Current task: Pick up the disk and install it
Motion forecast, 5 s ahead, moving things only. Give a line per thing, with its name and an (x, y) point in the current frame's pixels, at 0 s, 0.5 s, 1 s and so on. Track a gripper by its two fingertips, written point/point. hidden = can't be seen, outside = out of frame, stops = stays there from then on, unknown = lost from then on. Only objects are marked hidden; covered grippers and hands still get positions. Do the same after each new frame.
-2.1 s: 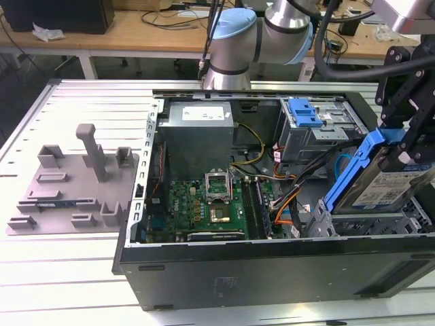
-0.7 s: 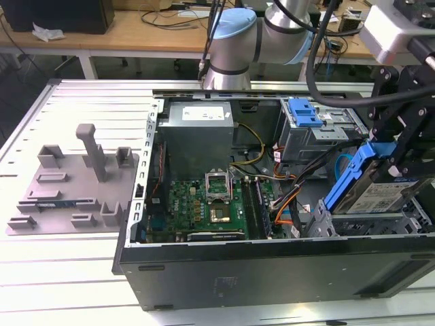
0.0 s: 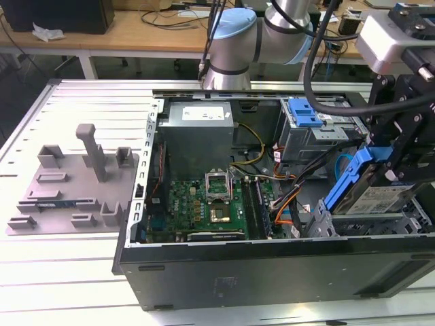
hard disk in blue caddy: (368, 188) (367, 189) (364, 194) (359, 204) (354, 215) (352, 219) stops
gripper: (369, 160)/(379, 177) (369, 160)/(378, 178) (369, 160)/(378, 178) (367, 155)/(381, 182) (367, 155)/(381, 182) (367, 155)/(381, 182) (367, 155)/(381, 182) (361, 147)/(376, 171) (362, 144)/(378, 164) (361, 137)/(378, 154) (362, 130)/(380, 145)

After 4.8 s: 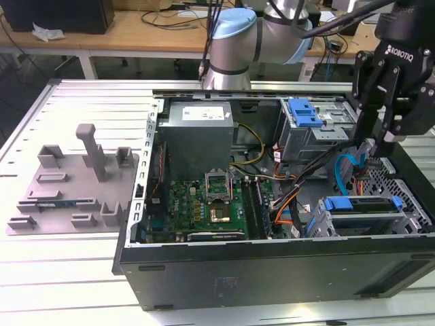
gripper: (363, 135)/(381, 151) (359, 122)/(376, 136) (367, 117)/(384, 130) (385, 117)/(404, 129) (392, 120)/(410, 133) (389, 123)/(405, 136) (393, 127)/(408, 139) (397, 128)/(411, 139) (391, 131)/(404, 142) (386, 134)/(398, 145) (382, 135)/(392, 146)

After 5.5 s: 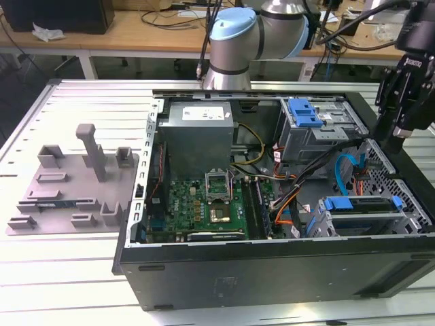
gripper: (380, 136)/(391, 147) (377, 139)/(387, 149) (377, 141)/(387, 152) (376, 143)/(387, 154) (374, 145)/(384, 156) (372, 149)/(380, 158) (372, 151)/(379, 160) (371, 153)/(379, 162) (371, 154)/(378, 163) (371, 154)/(379, 163) (373, 158)/(376, 161)

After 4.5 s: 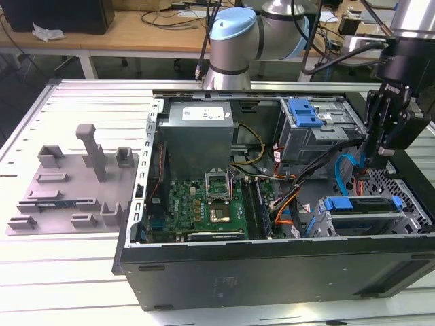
gripper: (371, 154)/(379, 163) (373, 158)/(376, 161) (373, 159)/(375, 161) (373, 159)/(375, 161) (373, 159)/(375, 161) (375, 160)/(377, 162) (376, 159)/(378, 161) (376, 160)/(378, 162) (378, 163)/(380, 166) stops

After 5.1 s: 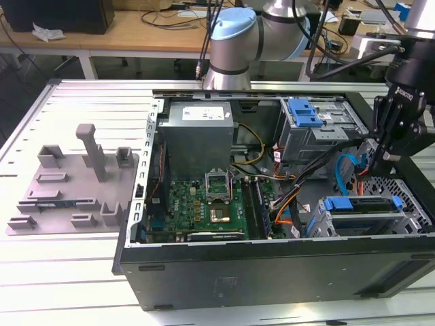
gripper: (381, 165)/(383, 167) (383, 167)/(385, 170) (383, 169)/(385, 172) (381, 169)/(383, 172) (382, 171)/(384, 174) (382, 170)/(383, 173) (384, 171)/(386, 175) (386, 174)/(387, 177) (387, 176)/(389, 180) stops

